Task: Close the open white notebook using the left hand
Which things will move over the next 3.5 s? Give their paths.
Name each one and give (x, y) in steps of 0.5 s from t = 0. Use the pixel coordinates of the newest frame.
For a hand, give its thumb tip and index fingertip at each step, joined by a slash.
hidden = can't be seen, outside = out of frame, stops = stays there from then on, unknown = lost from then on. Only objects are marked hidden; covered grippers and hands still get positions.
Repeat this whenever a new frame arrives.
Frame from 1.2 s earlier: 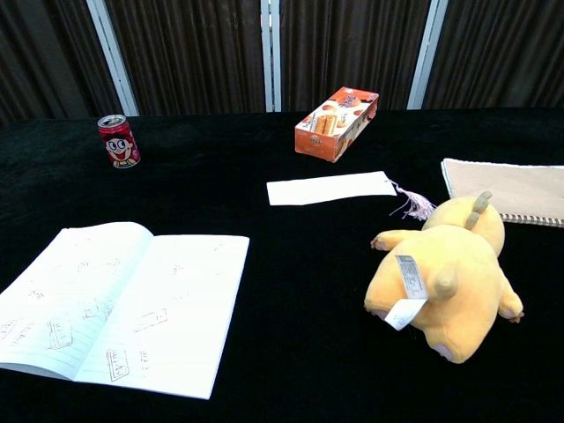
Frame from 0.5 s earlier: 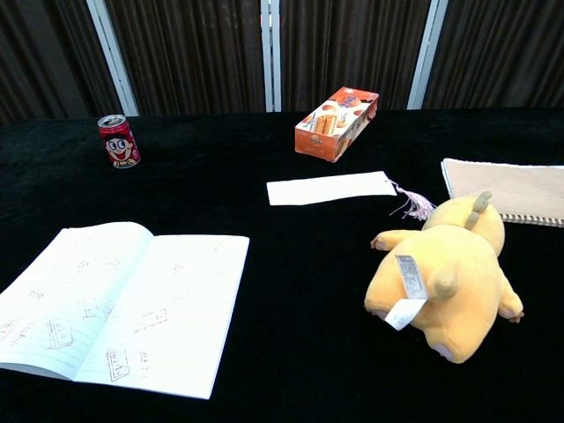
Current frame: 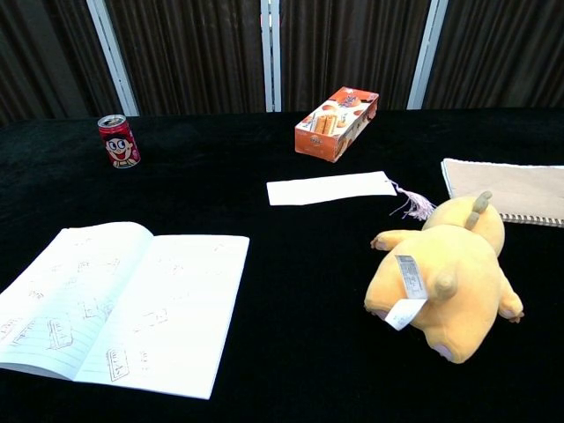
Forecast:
white notebook with yellow stripe: (120, 305) (120, 305) (120, 305) (124, 290) (130, 264) (142, 275) (150, 287) (163, 301)
left robot hand: outside (0, 317)/(37, 235) (1, 332)/(64, 252) (12, 309)/(76, 233) (29, 267)/(88, 194) (49, 244)/(112, 145) (12, 217)/(47, 113) outside

